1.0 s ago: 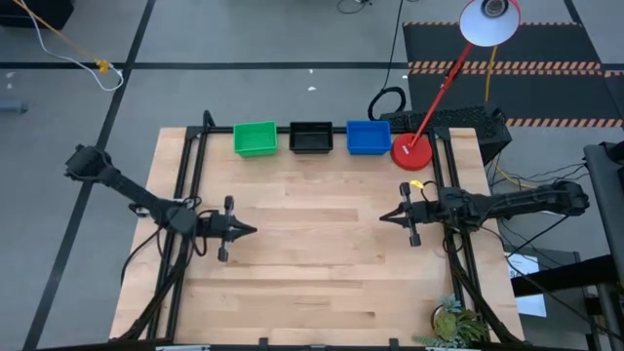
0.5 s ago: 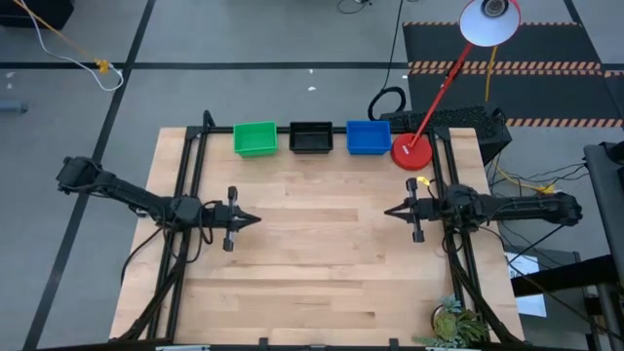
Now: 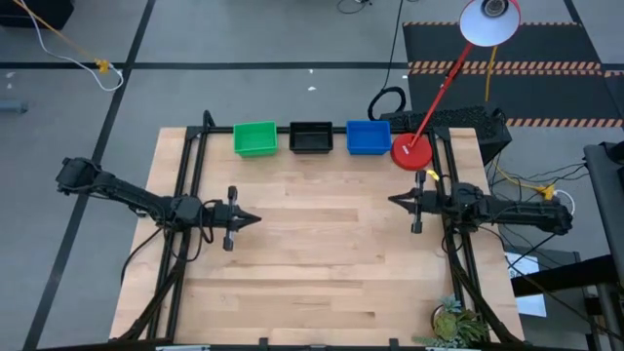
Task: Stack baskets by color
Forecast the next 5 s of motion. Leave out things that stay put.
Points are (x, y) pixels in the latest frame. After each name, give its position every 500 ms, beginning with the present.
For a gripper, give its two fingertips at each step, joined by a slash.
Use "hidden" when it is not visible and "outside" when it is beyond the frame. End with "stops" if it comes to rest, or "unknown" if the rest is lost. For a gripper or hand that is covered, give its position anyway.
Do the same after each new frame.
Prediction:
robot's left gripper: (261, 220)/(261, 221) (257, 216)/(257, 216) (250, 213)/(250, 214) (247, 211)/(247, 211) (243, 208)/(243, 208) (244, 201)/(244, 202) stops

